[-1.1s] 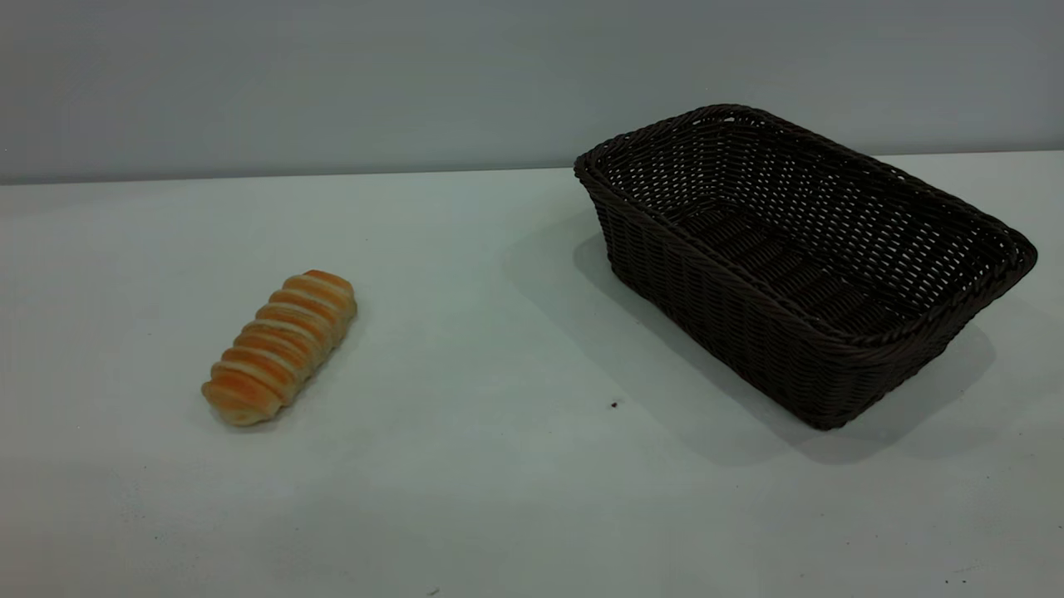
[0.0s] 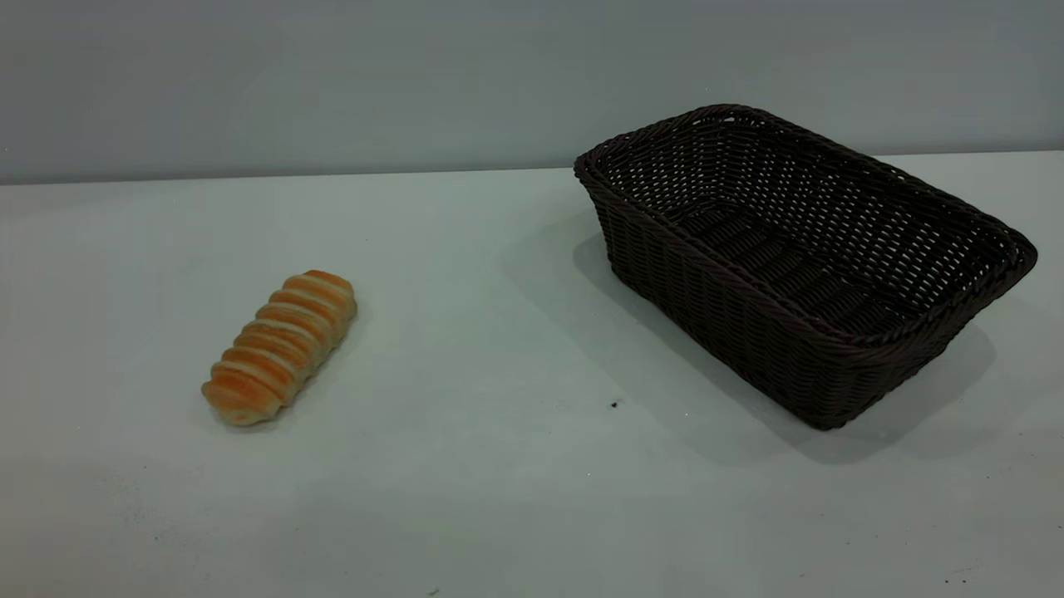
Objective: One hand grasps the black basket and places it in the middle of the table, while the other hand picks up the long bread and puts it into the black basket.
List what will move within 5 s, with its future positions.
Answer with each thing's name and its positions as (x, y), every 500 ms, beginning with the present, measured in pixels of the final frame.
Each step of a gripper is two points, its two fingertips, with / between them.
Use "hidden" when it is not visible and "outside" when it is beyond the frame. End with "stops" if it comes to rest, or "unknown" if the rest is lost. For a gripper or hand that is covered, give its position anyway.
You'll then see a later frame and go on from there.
black wicker basket: (801, 264) (801, 264) (801, 264) (801, 264) (801, 264) (752, 248) (687, 226) (622, 290) (627, 306) stops
robot's left gripper: outside outside outside outside outside outside outside outside outside/(47, 125) (163, 279)/(226, 286) (250, 358)/(300, 361)
robot's right gripper: outside outside outside (1002, 195)/outside (889, 284)/(955, 330) (913, 342)/(958, 377) (868, 274)/(878, 280) (792, 274)/(802, 277) (774, 259)/(826, 267) outside outside

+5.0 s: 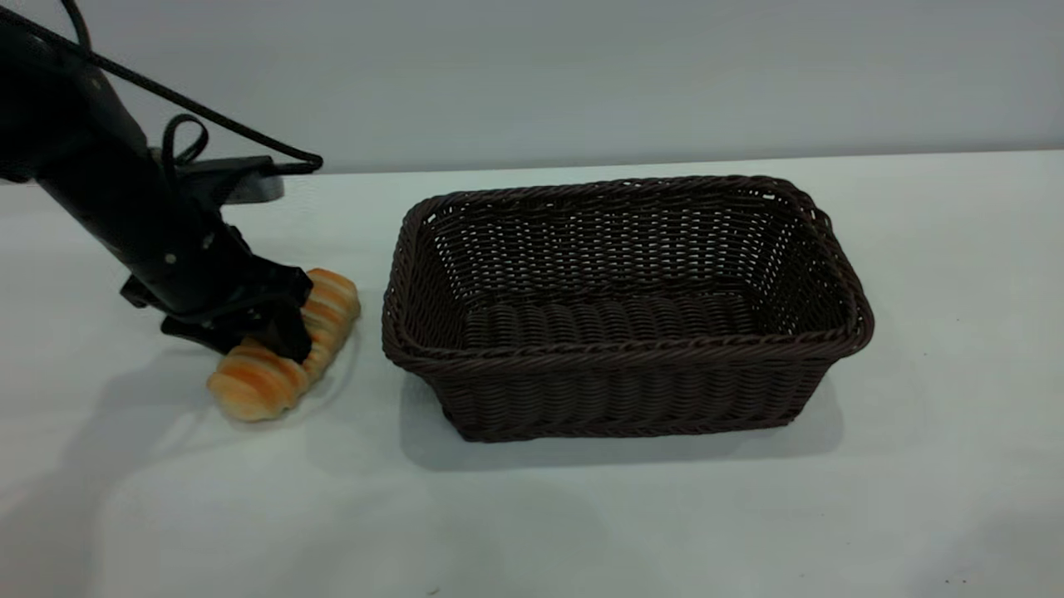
long striped bread: (286, 344) (383, 321) (481, 299) (558, 287) (555, 314) stops
robot's left gripper: (250, 358)/(300, 361) (265, 241)/(277, 242) (473, 170)/(485, 174) (536, 284)/(570, 302) outside outside outside outside outside outside outside

